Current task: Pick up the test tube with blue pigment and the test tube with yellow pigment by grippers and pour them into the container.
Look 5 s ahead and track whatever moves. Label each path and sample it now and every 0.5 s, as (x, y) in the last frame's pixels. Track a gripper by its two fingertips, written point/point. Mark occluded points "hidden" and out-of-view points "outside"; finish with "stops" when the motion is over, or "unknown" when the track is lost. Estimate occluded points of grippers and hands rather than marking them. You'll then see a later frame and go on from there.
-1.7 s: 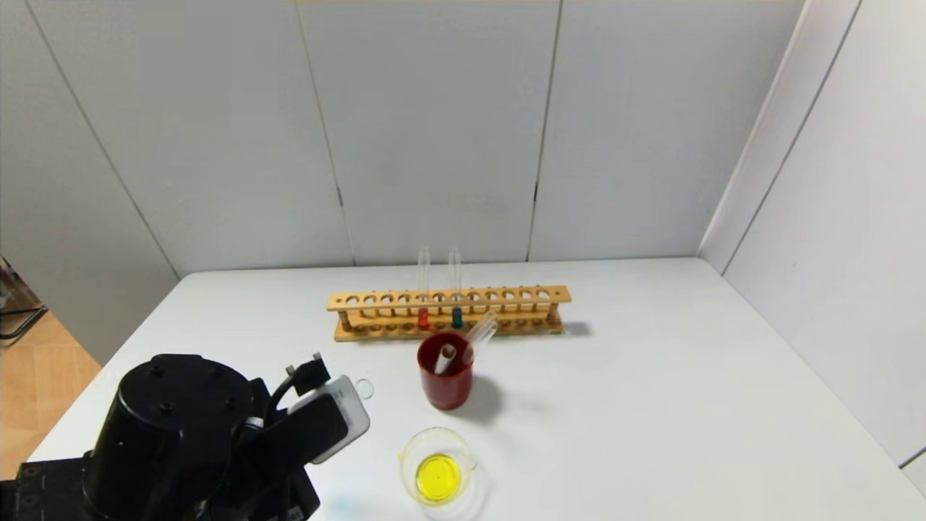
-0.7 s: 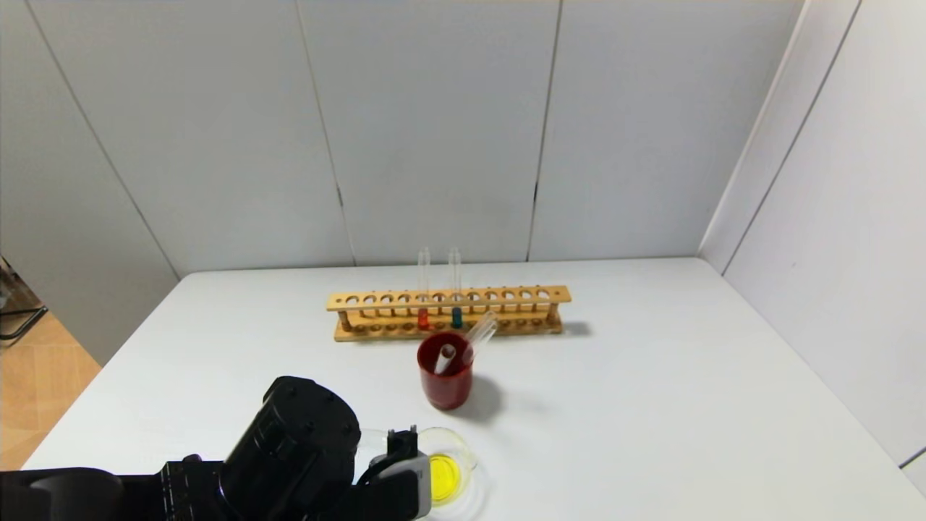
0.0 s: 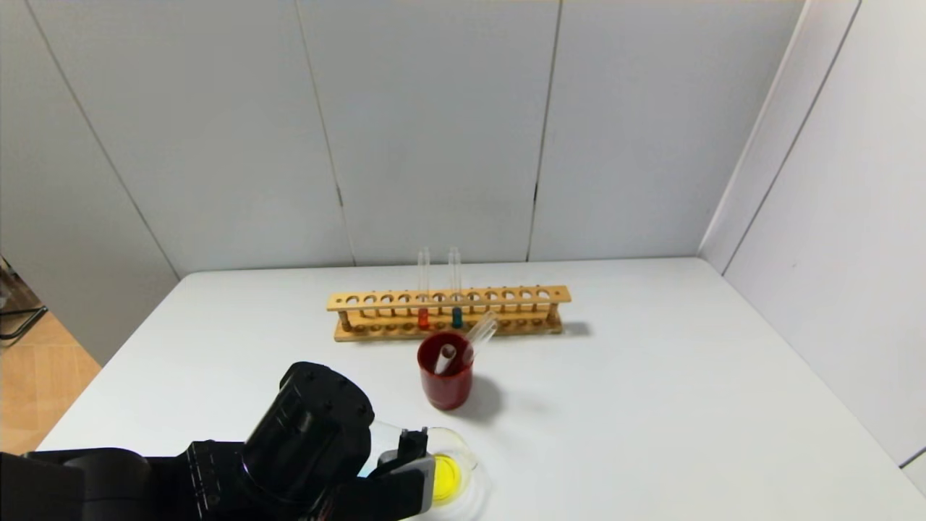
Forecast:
test tube with blue pigment: (354, 430) (359, 421) (363, 412) (370, 410) (377, 414) (380, 417) (382, 416) (383, 408) (383, 401) stops
robot's left gripper: (354, 420)/(353, 433) (355, 409)/(353, 422) (366, 404)/(363, 416) (369, 407)/(365, 418) (380, 414)/(376, 425) (378, 419)/(373, 431) (380, 419)/(375, 430) (385, 411)/(380, 422) (385, 400)/(380, 410) stops

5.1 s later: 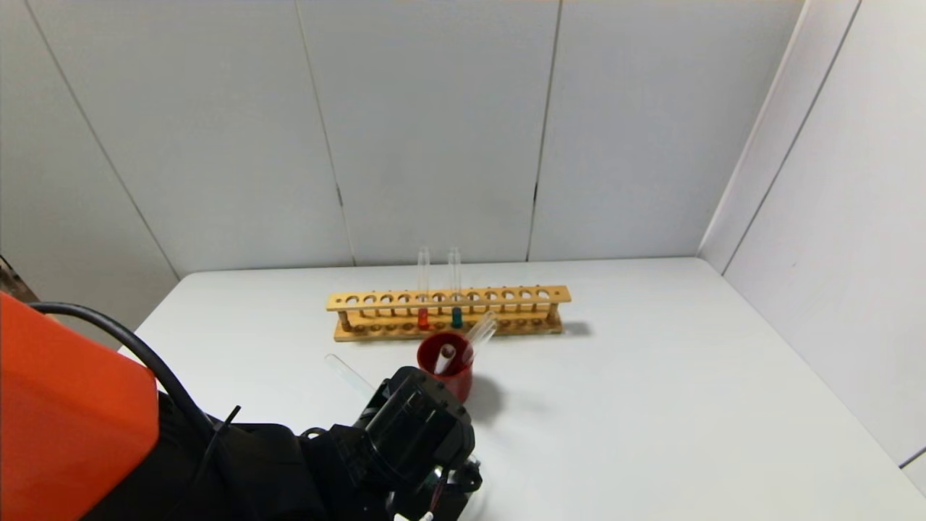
test tube with blue pigment: (388, 402) (388, 400) (392, 395) (394, 396) (387, 386) (373, 355) (374, 299) (365, 259) (397, 288) (420, 318) (424, 328)
empty clear test tube: (441, 368) (441, 368) (441, 368) (441, 368) (441, 368) (441, 368) (441, 368) (441, 368) (445, 368) (455, 367) (460, 365)
robot's left gripper: (390, 406)/(384, 416) (389, 404)/(382, 413) (389, 394)/(381, 402) (391, 394)/(383, 402) (393, 387)/(385, 396) (368, 367)/(368, 379) (389, 313)/(400, 321) (359, 256)/(371, 255) (389, 287)/(400, 286) (417, 311)/(427, 310) (419, 320)/(431, 319)

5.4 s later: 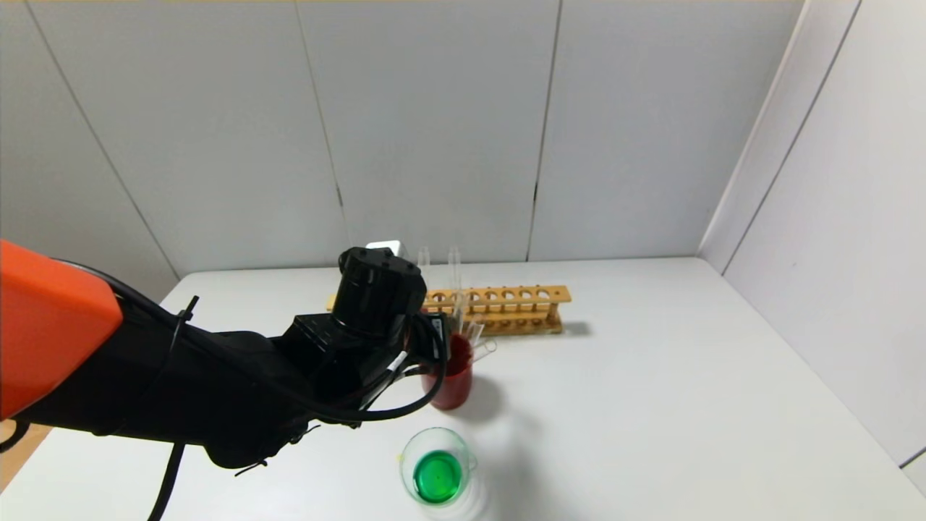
robot's left gripper: (405, 324)/(450, 323) (387, 302)/(459, 302) (198, 242)/(300, 241) outside outside outside outside outside outside outside outside

